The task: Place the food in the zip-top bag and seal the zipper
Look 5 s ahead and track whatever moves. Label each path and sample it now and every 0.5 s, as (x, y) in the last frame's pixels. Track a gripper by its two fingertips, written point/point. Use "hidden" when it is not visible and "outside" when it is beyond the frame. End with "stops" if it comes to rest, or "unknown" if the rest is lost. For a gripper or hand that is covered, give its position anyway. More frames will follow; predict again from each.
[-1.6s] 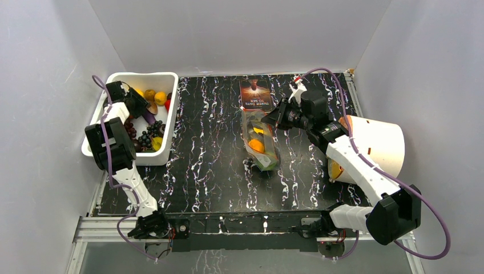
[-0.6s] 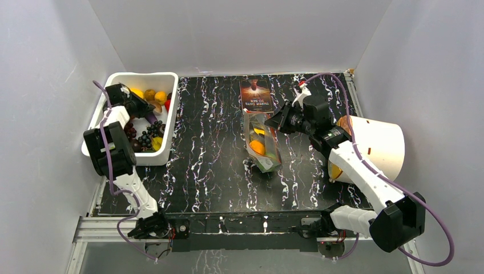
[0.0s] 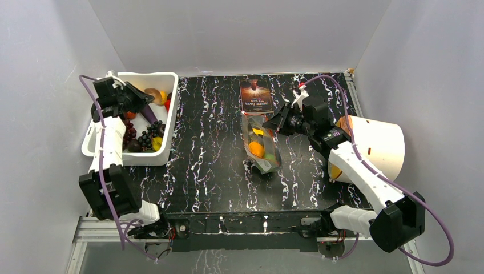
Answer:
brown toy mushroom: (152, 96) (184, 106) (217, 116) (235, 125) (246, 134) (251, 137) (261, 142) (268, 146) stops
robot's left gripper: (154, 98)/(154, 97) (186, 105)/(186, 104) (213, 119)/(214, 119) (236, 128)/(237, 128) (244, 137)/(244, 137) (240, 136)/(248, 135) (223, 122)/(242, 122) (190, 111)/(209, 109) (157, 106)/(168, 100) (140, 111)/(148, 105) (142, 116)/(149, 110)

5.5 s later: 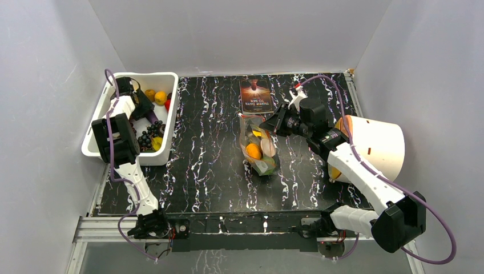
clear zip-top bag with red zipper: (259, 145) (258, 145) (257, 145) (258, 146) (258, 146) (258, 144) (253, 141) (250, 133) stops
brown toy mushroom: (267, 147) (266, 148) (265, 149) (266, 150) (266, 149) (266, 148) (262, 143) (259, 136) stops
purple eggplant: (149, 113) (149, 113) (149, 113) (147, 112) (146, 106) (154, 100) (177, 95) (203, 99) (224, 99) (240, 99) (244, 106)
orange toy fruit: (253, 151) (252, 152) (251, 153) (253, 154) (252, 153) (252, 152) (248, 146) (244, 139) stops
round green toy fruit: (268, 164) (267, 164) (266, 165) (267, 167) (266, 167) (265, 167) (259, 162) (257, 153) stops
yellow toy banana: (258, 137) (257, 138) (256, 139) (257, 139) (257, 139) (257, 139) (254, 134) (251, 126) stops
robot's left gripper: (145, 115)/(153, 109) (147, 116)/(154, 110) (149, 118)/(155, 113) (141, 108)/(147, 103) (142, 106)/(148, 101) (152, 101)/(158, 96) (178, 97)/(184, 93) (206, 102)/(211, 99) (227, 98)/(232, 97) (241, 102)/(246, 102) (242, 110)/(248, 110)
robot's right gripper: (260, 125)/(260, 125) (262, 125)/(262, 125) (262, 125)/(262, 125) (262, 126)/(262, 126) (262, 125)/(262, 125) (261, 123)/(261, 123) (258, 116)/(258, 116) (257, 109)/(257, 109) stops

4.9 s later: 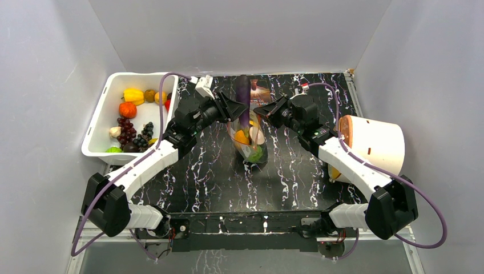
purple eggplant: (244, 104) (245, 110) (245, 115) (245, 120) (244, 126) (244, 128) (245, 130) (245, 132) (245, 134) stops
robot's left gripper: (242, 106)/(247, 106) (243, 113)/(248, 114) (241, 120)/(247, 120) (242, 125)/(247, 125) (242, 130)/(247, 130) (245, 132)/(250, 132) (244, 135)/(250, 135) (245, 137)/(251, 137) (241, 141)/(253, 140) (235, 133)/(244, 134) (234, 136)/(240, 136)

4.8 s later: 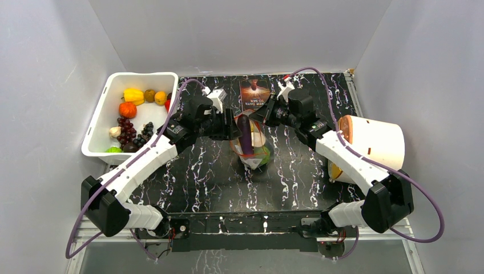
clear zip-top bag with red zipper: (252, 140) (252, 140) (252, 141) (252, 139) (252, 137) (253, 134) (250, 141) (247, 144) (247, 145) (247, 146) (247, 149)
purple eggplant: (245, 136) (245, 136) (245, 136) (246, 136) (249, 135) (251, 134) (248, 141) (243, 144) stops
orange toy fruit: (242, 146) (242, 147) (242, 147) (243, 146) (246, 145) (249, 144) (245, 153) (245, 156) (245, 156) (244, 158) (245, 161)
round green toy fruit: (262, 155) (261, 155) (260, 155) (260, 155) (260, 153) (260, 153) (260, 162) (261, 164) (260, 166) (260, 167) (261, 169)
yellow toy banana: (250, 131) (250, 131) (250, 131) (249, 131) (248, 129) (246, 129) (236, 148) (231, 154) (231, 154) (231, 155) (233, 158)
robot's left gripper: (233, 134)/(242, 134) (235, 137)/(239, 137) (228, 137)/(237, 138) (224, 134)/(234, 134) (234, 140)/(234, 140) (244, 135)/(244, 135) (245, 134)/(245, 134) (245, 133)/(245, 133) (246, 133)/(246, 133) (244, 132)/(247, 132) (227, 135)/(234, 144)
robot's right gripper: (250, 116)/(250, 116) (250, 116)/(250, 116) (250, 116)/(250, 116) (249, 116)/(249, 116) (249, 117)/(249, 117) (251, 116)/(251, 116) (253, 115)/(256, 115) (248, 135)/(260, 130) (249, 149)/(261, 140) (256, 144)/(259, 142) (263, 143)/(263, 143)

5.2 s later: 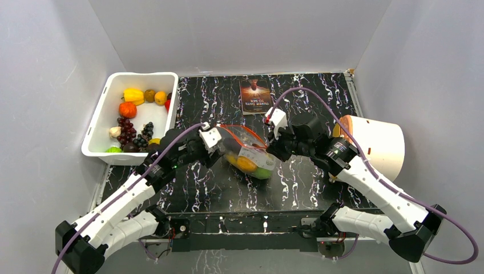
clear zip-top bag with red zipper: (247, 151) (250, 154) (252, 158) (254, 160) (254, 160) (255, 162) (254, 162) (248, 164) stops
purple eggplant: (242, 149) (244, 152) (246, 155) (248, 157) (249, 157) (251, 159) (249, 160) (245, 163) (247, 163) stops
orange toy fruit: (247, 163) (250, 167) (253, 170) (256, 172) (257, 173) (255, 174) (252, 174) (251, 174) stops
round green toy fruit: (262, 171) (266, 172) (270, 174) (273, 175) (273, 175) (272, 176) (270, 175) (267, 174) stops
yellow toy banana: (234, 160) (237, 163) (240, 167) (242, 170) (243, 171) (241, 172) (237, 174) (230, 178) stops
robot's left gripper: (219, 139)/(226, 152) (217, 135)/(223, 149) (219, 139)/(223, 150) (217, 139)/(221, 150) (224, 151)/(224, 151) (223, 152)/(223, 152) (226, 148)/(226, 148) (227, 152)/(227, 152) stops
robot's right gripper: (267, 149)/(267, 149) (269, 153)/(269, 153) (270, 155)/(270, 155) (270, 157)/(270, 157) (270, 155)/(270, 155) (260, 147)/(264, 140) (234, 147)/(238, 135) (223, 154)/(224, 147) (221, 151)/(222, 143) (220, 150)/(220, 145) (220, 150)/(220, 149)

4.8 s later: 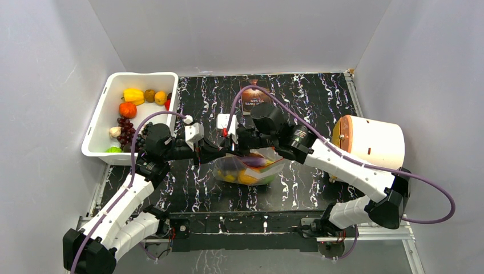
clear zip-top bag with red zipper: (248, 166) (248, 166) (249, 167) (248, 165) (248, 165) (248, 166) (248, 165) (244, 163) (240, 159) (236, 156) (234, 153)
purple eggplant: (250, 162) (250, 163) (250, 163) (245, 164) (245, 164) (245, 164) (244, 163) (238, 159) (232, 156) (230, 154) (227, 152)
orange toy fruit: (249, 176) (247, 177) (247, 178) (250, 177) (250, 177) (250, 177) (249, 177) (244, 174) (239, 171) (237, 167) (234, 164)
round green toy fruit: (265, 176) (265, 177) (265, 178) (267, 176) (267, 176) (267, 176) (266, 177) (261, 177) (256, 176) (253, 173) (251, 170)
yellow toy banana: (230, 176) (230, 177) (231, 178) (231, 178) (231, 178) (231, 179) (231, 178) (226, 174) (222, 170) (220, 167) (217, 166)
robot's left gripper: (227, 155)/(227, 155) (226, 156)/(226, 156) (225, 155)/(225, 155) (224, 150)/(225, 157) (226, 150)/(227, 157) (226, 153)/(227, 154) (226, 149)/(226, 149) (218, 136)/(218, 136) (213, 131)/(213, 131) (209, 128)/(209, 128) (204, 127)/(204, 127)
robot's right gripper: (219, 150)/(220, 148) (221, 151)/(221, 150) (228, 151)/(228, 150) (233, 149)/(233, 148) (231, 150)/(231, 150) (231, 152)/(231, 151) (232, 150)/(232, 150) (238, 146)/(238, 146) (247, 147)/(247, 146) (258, 146)/(258, 145) (269, 146)/(270, 145)

